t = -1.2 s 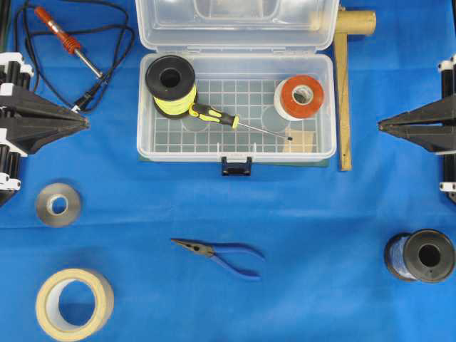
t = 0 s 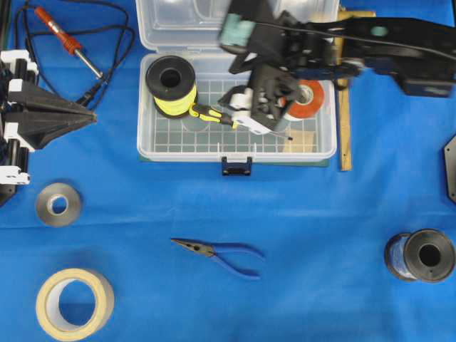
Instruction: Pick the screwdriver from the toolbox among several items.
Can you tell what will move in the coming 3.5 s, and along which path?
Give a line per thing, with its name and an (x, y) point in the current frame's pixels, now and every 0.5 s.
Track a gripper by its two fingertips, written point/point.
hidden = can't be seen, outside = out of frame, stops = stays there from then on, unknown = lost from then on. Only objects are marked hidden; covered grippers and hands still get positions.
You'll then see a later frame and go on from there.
yellow and black screwdriver: (238, 123) (238, 123) (238, 140) (238, 163) (237, 187) (232, 216) (231, 226) (231, 226)
right gripper: (230, 71)/(219, 103) (225, 103)/(219, 120) (223, 129)/(218, 143) (222, 153)/(217, 167) (220, 177)/(217, 191) (216, 207)/(214, 220) (226, 206)/(222, 224) (244, 191)/(239, 214)

